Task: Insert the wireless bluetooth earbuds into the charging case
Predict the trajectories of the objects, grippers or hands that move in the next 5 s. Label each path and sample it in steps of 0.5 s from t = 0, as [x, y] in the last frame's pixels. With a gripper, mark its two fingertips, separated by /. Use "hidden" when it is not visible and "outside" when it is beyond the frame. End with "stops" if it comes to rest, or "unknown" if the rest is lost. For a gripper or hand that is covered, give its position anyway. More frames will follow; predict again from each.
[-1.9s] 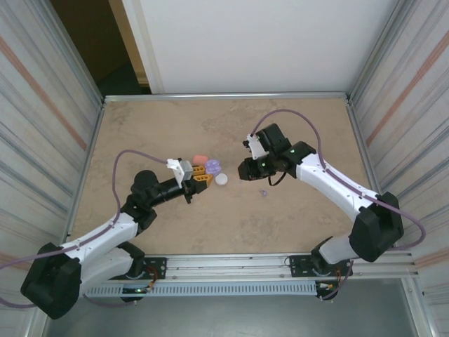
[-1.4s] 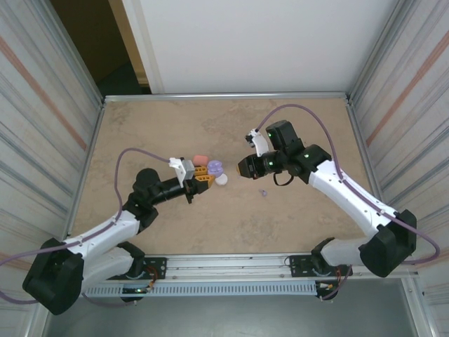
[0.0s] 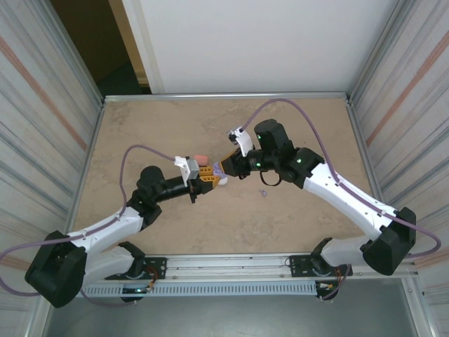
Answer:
purple charging case: [220, 171] [220, 171] [220, 171] [220, 168] [217, 167] [214, 165] [212, 164] stops
purple earbud: [220, 171] [219, 171] [217, 171] [217, 171] [214, 169] [211, 167] [209, 166] stops
robot's left gripper: [218, 174]/[219, 178] [218, 175]/[220, 178] [218, 175]/[220, 178] [217, 173]/[219, 177] [214, 170]/[215, 174] [210, 170]/[212, 173] [209, 169]/[211, 173] stops
robot's right gripper: [220, 164]/[222, 162] [219, 165]/[222, 162] [217, 166]/[222, 161] [227, 160]/[235, 152] [248, 161]/[260, 152] [259, 161]/[275, 152] [260, 164]/[277, 155] [255, 170]/[272, 165] [254, 174]/[272, 172] [254, 178]/[272, 177] [257, 183]/[275, 182]

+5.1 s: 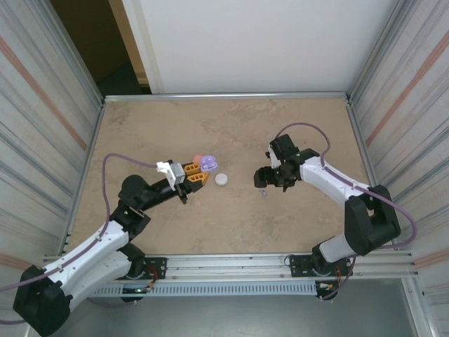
robot's right gripper: [258, 183]/[276, 182] [258, 181]/[276, 180] [260, 186]/[277, 184] [259, 188]/[276, 185] [259, 191]/[276, 188] [262, 197]/[279, 193] [261, 194]/[277, 192] [260, 191]/[272, 189] [260, 192]/[269, 191] stops

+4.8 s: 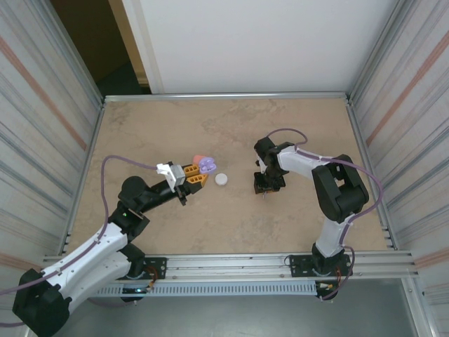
purple charging case: [207, 165] [207, 165] [207, 165] [207, 165] [208, 165] [211, 164] [214, 164] [216, 162] [218, 160] stops
purple earbud: [204, 168] [204, 168] [204, 168] [204, 168] [205, 168] [208, 167] [211, 166] [214, 164] [215, 162] stops
robot's left gripper: [205, 171]/[207, 175] [205, 171]/[207, 175] [205, 171]/[207, 175] [205, 171]/[207, 175] [205, 171]/[207, 175] [209, 169]/[211, 173] [212, 169]/[214, 172] [214, 167]/[216, 171] [216, 164]/[218, 168] stops
robot's right gripper: [259, 192]/[266, 191] [261, 192]/[265, 191] [261, 192]/[265, 191] [261, 192]/[265, 191] [261, 188]/[265, 188] [260, 180]/[264, 180] [257, 168]/[261, 167] [250, 154]/[254, 153] [237, 146]/[241, 144] [227, 149]/[231, 147] [221, 148]/[226, 146]

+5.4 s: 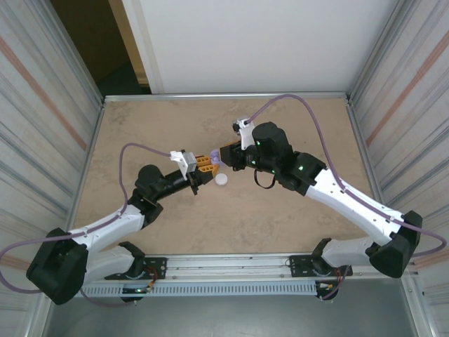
robot's right gripper: [220, 149]/[224, 147] [220, 150]/[224, 149] [220, 152]/[226, 150] [219, 152]/[231, 146] [234, 144]/[245, 141] [227, 146]/[236, 143] [224, 146]/[233, 144] [222, 149]/[231, 147] [233, 143]/[244, 139] [246, 146]/[261, 139] [250, 147]/[268, 142]

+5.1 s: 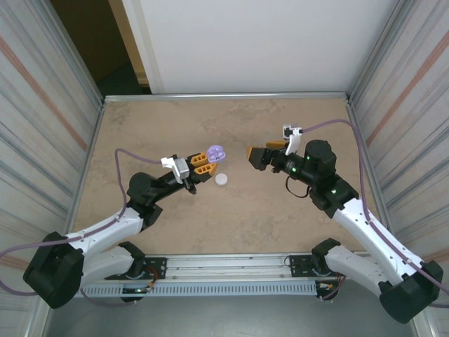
purple charging case: [216, 154] [218, 154] [220, 155] [221, 155] [222, 155] [223, 156] [223, 159] [224, 157] [230, 152] [242, 150] [248, 154]
robot's left gripper: [214, 159]/[216, 163] [216, 160]/[218, 164] [219, 161]/[221, 165] [221, 161]/[222, 165] [221, 161]/[223, 165] [221, 161]/[223, 165] [221, 161]/[223, 165] [220, 161]/[222, 165] [228, 153]/[230, 156] [240, 150]/[242, 153] [245, 156]/[247, 158]
robot's right gripper: [249, 148]/[267, 144] [237, 151]/[250, 146] [223, 156]/[232, 147] [219, 159]/[227, 150] [218, 161]/[224, 149] [219, 162]/[224, 148] [223, 162]/[230, 146] [242, 157]/[258, 145] [247, 164]/[264, 159] [257, 167]/[276, 166] [262, 170]/[282, 169]

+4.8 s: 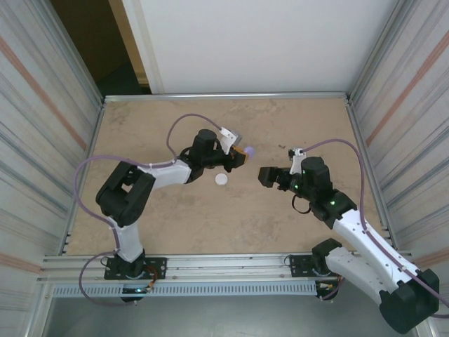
purple charging case: [248, 152] [248, 157] [248, 161] stops
robot's left gripper: [245, 154]/[247, 156] [245, 159]/[247, 160] [245, 164]/[247, 164] [245, 162]/[249, 164] [242, 161]/[248, 163] [236, 144]/[244, 149] [205, 139]/[220, 149] [154, 139]/[177, 144] [136, 153]/[163, 154] [136, 157]/[162, 157] [135, 157]/[162, 158]
robot's right gripper: [261, 169]/[281, 169] [262, 171]/[283, 171] [263, 171]/[284, 172] [264, 171]/[285, 172] [267, 170]/[288, 172] [280, 162]/[302, 164] [300, 155]/[324, 160] [314, 155]/[338, 163] [317, 162]/[341, 171] [313, 163]/[336, 171] [309, 161]/[333, 167]

